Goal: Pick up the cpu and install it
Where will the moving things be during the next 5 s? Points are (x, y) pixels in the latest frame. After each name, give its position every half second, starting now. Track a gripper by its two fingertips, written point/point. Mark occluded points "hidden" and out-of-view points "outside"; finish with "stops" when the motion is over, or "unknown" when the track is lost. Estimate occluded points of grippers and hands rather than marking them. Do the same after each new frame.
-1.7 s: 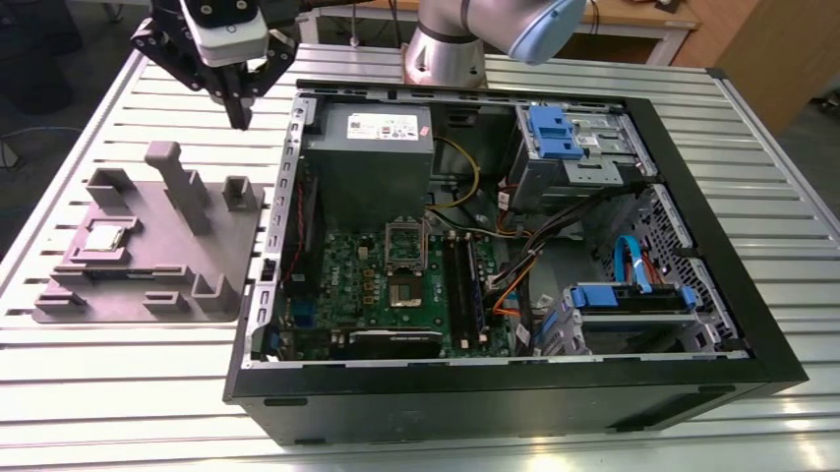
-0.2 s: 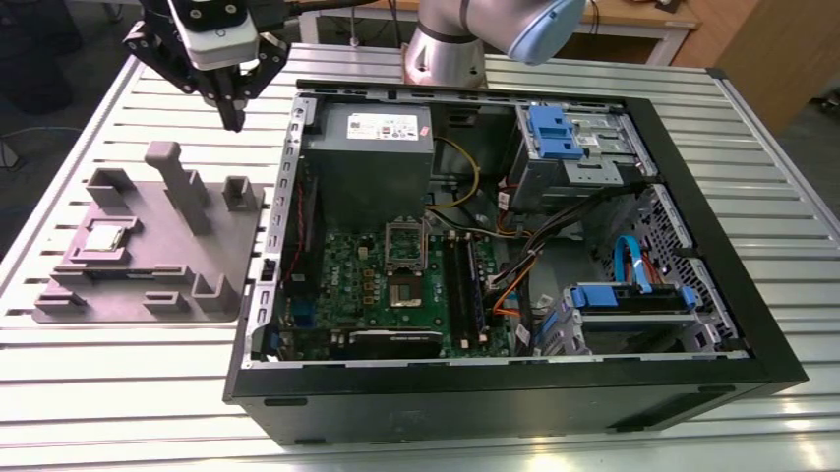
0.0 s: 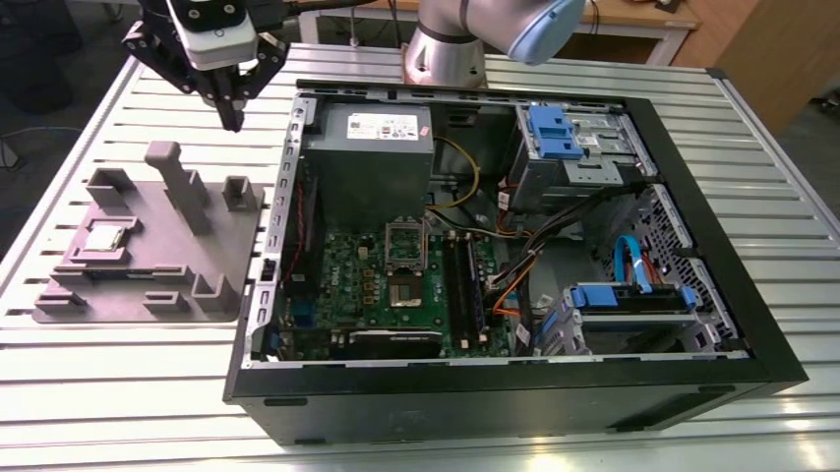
gripper: (239, 135)/(238, 135) (236, 135)/(236, 135) (233, 135)/(233, 135) (232, 135)/(232, 135) (232, 135)/(231, 135) (230, 135)/(230, 135) (228, 135)/(228, 135) (225, 135)/(225, 135) stops

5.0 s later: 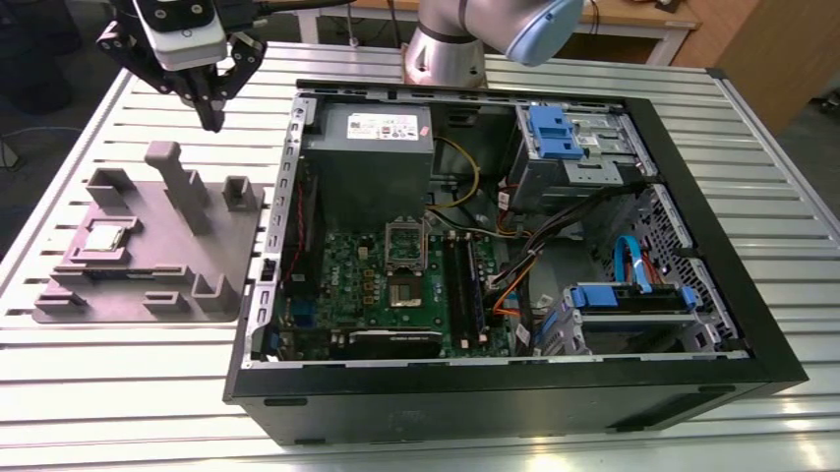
gripper: (219, 135)/(219, 135) (217, 135)/(217, 135) (215, 136)/(215, 136) (213, 136)/(213, 136) (211, 136)/(211, 136) (209, 136)/(209, 136) (208, 136)/(207, 136) (206, 137)/(206, 137) stops

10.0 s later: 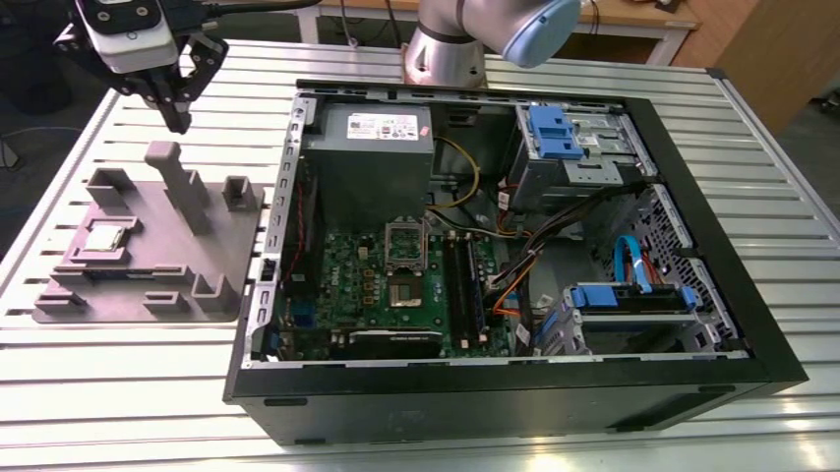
gripper: (186, 138)/(186, 138) (185, 138)/(185, 138) (184, 138)/(184, 138) (182, 138)/(182, 138) (181, 138)/(180, 138) (180, 138)/(180, 138) (178, 138)/(178, 138) (178, 138)/(178, 138) (176, 138)/(176, 138) (175, 138)/(175, 138) (169, 138)/(169, 138)

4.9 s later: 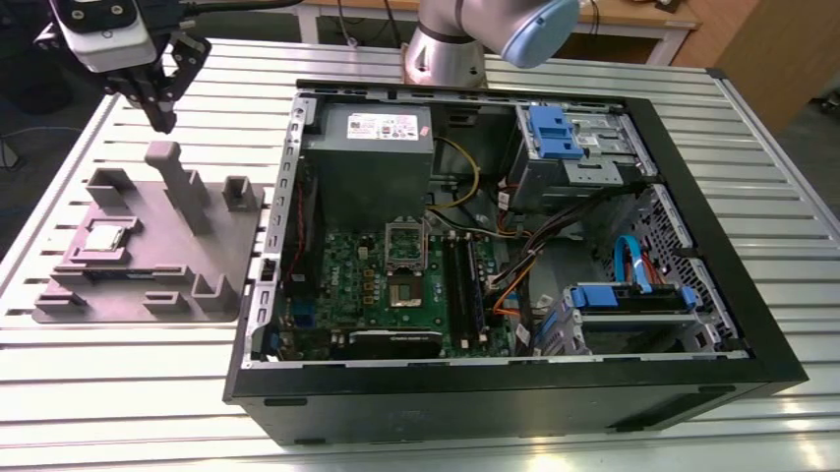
gripper: (171, 138)/(171, 138) (163, 138)/(163, 138) (160, 138)/(160, 138) (153, 138)/(153, 138) (152, 138)/(152, 138) stops

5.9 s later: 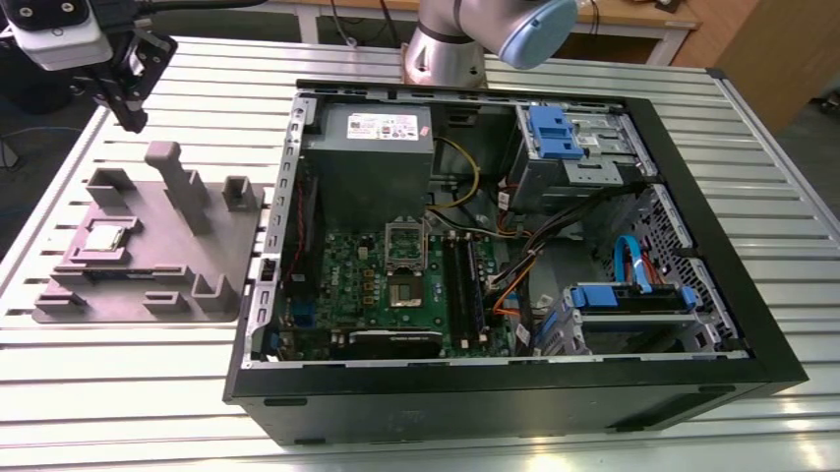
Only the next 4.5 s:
gripper: (143, 138)/(143, 138) (139, 138)/(139, 138) (132, 138)/(132, 138) (127, 138)/(127, 138) (122, 138)/(122, 138) (118, 139)/(118, 139) (117, 139)/(116, 139) stops

